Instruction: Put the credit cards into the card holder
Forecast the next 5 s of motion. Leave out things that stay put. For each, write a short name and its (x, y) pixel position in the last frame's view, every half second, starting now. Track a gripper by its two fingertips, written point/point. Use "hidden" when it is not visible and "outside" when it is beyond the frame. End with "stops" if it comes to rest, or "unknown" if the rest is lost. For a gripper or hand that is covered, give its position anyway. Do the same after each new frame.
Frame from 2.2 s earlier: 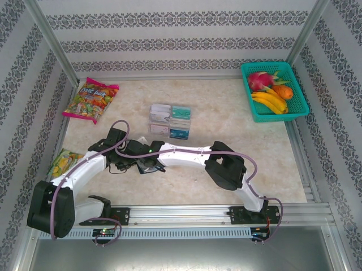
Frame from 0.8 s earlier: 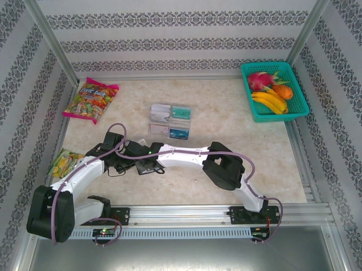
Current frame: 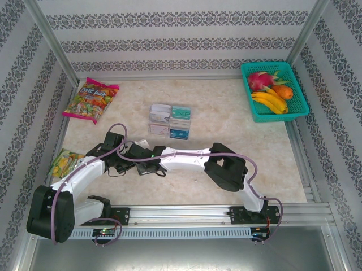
dark blue card holder wallet: (148, 163) (148, 163) (147, 165) (146, 167) (145, 168) (144, 170) (141, 173) (144, 171) (152, 166) (160, 161) (159, 163)
robot's left gripper: (137, 163)/(138, 163) (138, 164)/(138, 164) (138, 165)/(139, 165) (133, 168)/(139, 165) (125, 166)/(133, 160) (122, 157)/(128, 149) (116, 143)/(122, 135) (120, 149)/(126, 141) (131, 157)/(138, 150) (139, 165)/(146, 159) (143, 166)/(143, 166)
robot's right gripper: (146, 163)/(146, 163) (147, 164)/(147, 164) (148, 164)/(148, 164) (148, 165)/(148, 165) (142, 170)/(142, 170) (142, 169)/(142, 169) (139, 174)/(139, 174) (140, 173)/(140, 173) (163, 160)/(163, 160) (162, 161)/(162, 161) (159, 165)/(159, 165)

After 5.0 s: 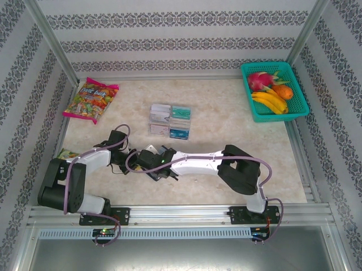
pale pink credit card: (159, 130) (159, 130) (159, 130) (159, 130) (159, 130) (170, 143) (176, 151) (176, 153) (175, 155) (171, 158) (165, 162)
robot's left gripper: (143, 166)/(143, 166) (143, 165)/(143, 165) (143, 165)/(143, 165) (143, 162)/(143, 162) (143, 160)/(143, 160) (140, 161)/(142, 160) (137, 142)/(142, 139) (152, 153)/(157, 151) (147, 171)/(148, 171) (148, 171)/(148, 171) (143, 168)/(144, 167)
robot's right gripper: (159, 165)/(159, 165) (158, 167)/(158, 167) (155, 167)/(155, 167) (161, 163)/(161, 163) (166, 156)/(166, 156) (175, 152)/(175, 152) (177, 150)/(177, 150) (177, 152)/(177, 152) (176, 153)/(176, 153) (167, 157)/(167, 157) (162, 161)/(162, 161)

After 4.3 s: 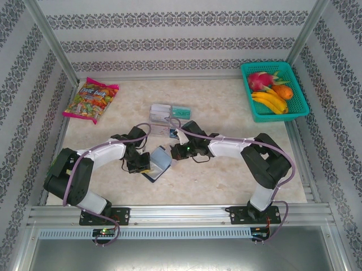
pale pink credit card: (173, 157) (167, 160) (161, 164) (160, 163) (160, 163) (159, 162) (160, 161) (157, 162) stops
robot's left gripper: (147, 171)/(148, 171) (147, 170)/(148, 170) (136, 156)/(140, 155) (137, 163)/(139, 162) (138, 169)/(140, 169) stops
robot's right gripper: (172, 156)/(172, 156) (162, 159)/(162, 159) (160, 163)/(160, 163) (160, 161)/(160, 161) (164, 151)/(164, 151) (158, 161)/(158, 161) (161, 159)/(161, 159) (158, 160)/(158, 160) stops

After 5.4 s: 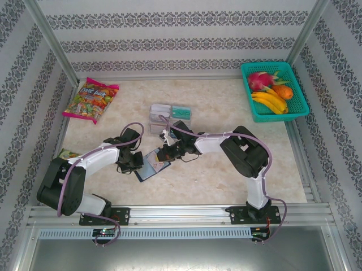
pale pink credit card: (156, 162) (154, 162) (152, 163) (151, 164) (150, 164) (149, 165) (149, 166) (149, 166) (150, 166) (148, 166) (145, 167)
robot's left gripper: (138, 168)/(139, 168) (138, 168)/(139, 168) (138, 168)/(139, 168) (138, 168)/(139, 168) (136, 168)/(138, 168) (133, 166)/(134, 165) (132, 173)/(132, 173) stops
robot's right gripper: (157, 161)/(157, 161) (155, 161)/(155, 161) (153, 162)/(153, 162) (151, 162)/(151, 162) (149, 164)/(149, 164) (149, 165)/(149, 165) (149, 165)/(149, 165) (151, 166)/(154, 166) (153, 165)/(155, 164) (151, 164)/(152, 163) (148, 165)/(149, 165)

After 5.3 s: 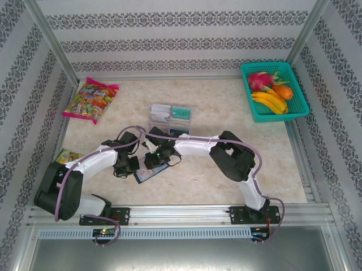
robot's left gripper: (132, 173)/(133, 173) (132, 173)/(133, 173) (132, 173)/(132, 173) (132, 173)/(132, 173) (132, 173)/(132, 173) (132, 171)/(132, 171) (130, 163)/(134, 162) (133, 172)/(137, 170) stops
robot's right gripper: (148, 168)/(149, 167) (146, 169)/(149, 168) (146, 166)/(149, 165) (149, 166)/(151, 165) (148, 167)/(150, 166) (147, 168)/(149, 167) (158, 161)/(164, 160) (160, 162)/(165, 160) (161, 162)/(167, 160) (158, 162)/(164, 160) (154, 163)/(160, 161)

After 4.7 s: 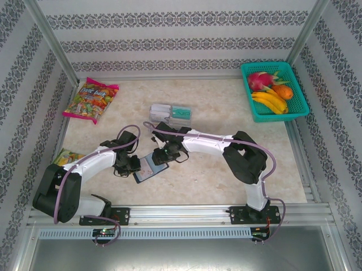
robot's left gripper: (134, 172)/(137, 171) (134, 171)/(137, 170) (134, 165)/(138, 163) (135, 164)/(139, 162) (138, 164)/(142, 162) (139, 160)/(143, 158) (143, 149)/(147, 147) (139, 151)/(142, 149) stops
robot's right gripper: (157, 163)/(163, 161) (150, 162)/(155, 161) (145, 163)/(150, 161) (147, 161)/(152, 160) (152, 156)/(158, 155) (169, 136)/(176, 136) (164, 129)/(170, 126) (160, 129)/(165, 124) (161, 129)/(164, 123) (161, 125)/(162, 123) (161, 125)/(162, 124)

